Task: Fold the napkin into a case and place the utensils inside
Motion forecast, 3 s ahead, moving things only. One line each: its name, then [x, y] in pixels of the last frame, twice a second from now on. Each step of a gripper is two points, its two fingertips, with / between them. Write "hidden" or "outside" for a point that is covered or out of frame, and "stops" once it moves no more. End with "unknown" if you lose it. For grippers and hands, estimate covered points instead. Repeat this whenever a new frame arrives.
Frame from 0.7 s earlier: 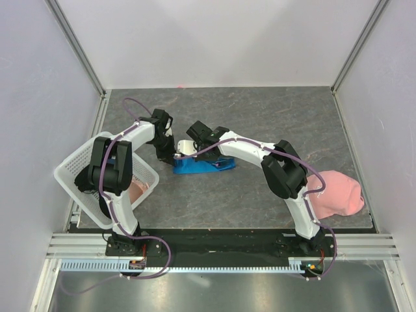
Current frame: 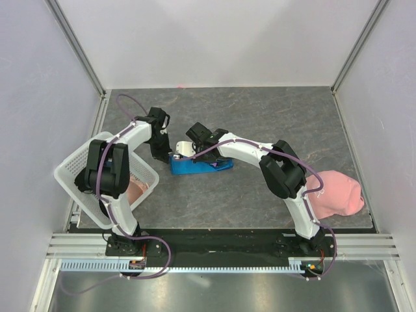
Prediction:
robot's left gripper: [168, 162]/[168, 162] [171, 161]/[171, 161] [174, 160]/[174, 160] [175, 160]/[175, 160] [174, 160]/[175, 160] [167, 154]/[175, 152] [188, 168]/[205, 167]
robot's right gripper: [210, 158]/[210, 156] [208, 158]/[207, 157] [205, 159]/[205, 157] [202, 159]/[202, 157] [200, 160]/[200, 151] [212, 150]/[217, 130] [238, 166]/[259, 161]

